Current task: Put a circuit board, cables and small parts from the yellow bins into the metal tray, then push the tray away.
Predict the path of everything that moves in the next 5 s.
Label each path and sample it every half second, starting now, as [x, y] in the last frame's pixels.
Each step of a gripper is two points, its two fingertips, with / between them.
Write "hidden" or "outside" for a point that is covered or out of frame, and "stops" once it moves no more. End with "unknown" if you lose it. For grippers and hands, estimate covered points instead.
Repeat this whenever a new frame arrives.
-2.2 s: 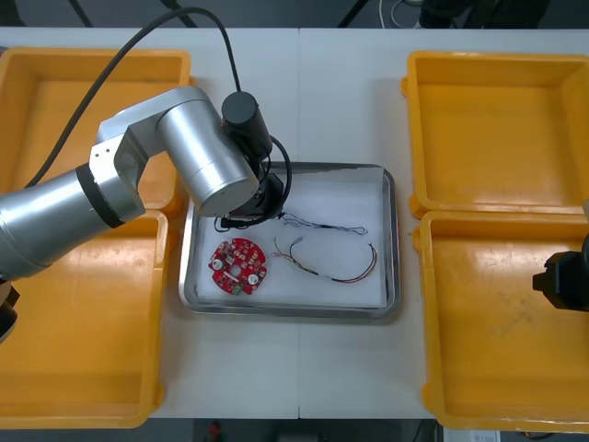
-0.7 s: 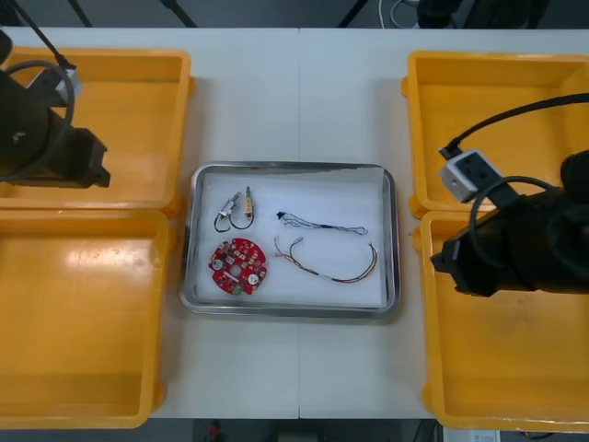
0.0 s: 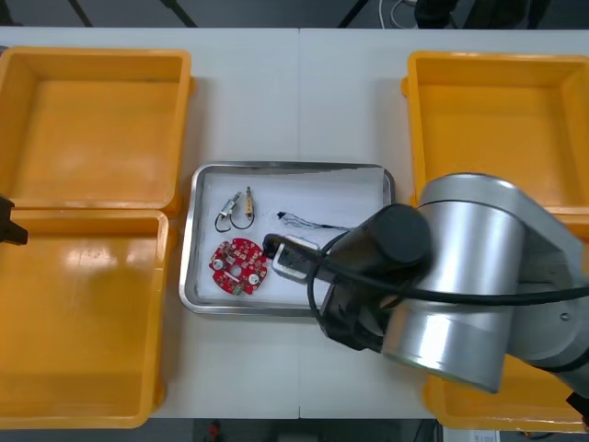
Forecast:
metal tray: [290, 239] [290, 239] [290, 239] [290, 239] [290, 239] [290, 239] [290, 226] [289, 202] [292, 166] [293, 135] [291, 117]
round red circuit board: [238, 266] [238, 266] [238, 266] [238, 266] [238, 266] [239, 265] [238, 251] [238, 227] [242, 190] [244, 159] [244, 140]
robot's right gripper: [333, 313]/[347, 279] [300, 321]/[306, 287] [288, 332]/[293, 299] [282, 333]/[286, 301] [284, 327]/[288, 296] [284, 314]/[285, 306] [282, 304]/[282, 295] [285, 274]/[285, 266] [289, 229]/[289, 222] [291, 196]/[291, 189] [284, 178]/[285, 172]

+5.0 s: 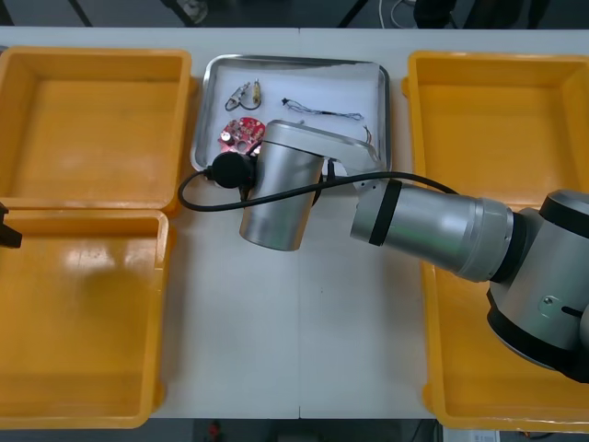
robot's right gripper: [285, 180]/[285, 173] [286, 171]/[286, 164] [284, 178]/[287, 149] [295, 205]/[305, 173] [328, 185]/[353, 160] [396, 186]/[428, 180] [473, 221]/[507, 222] [542, 261]/[578, 269] [550, 276]/[587, 283] [545, 279]/[582, 285] [545, 279]/[582, 285]

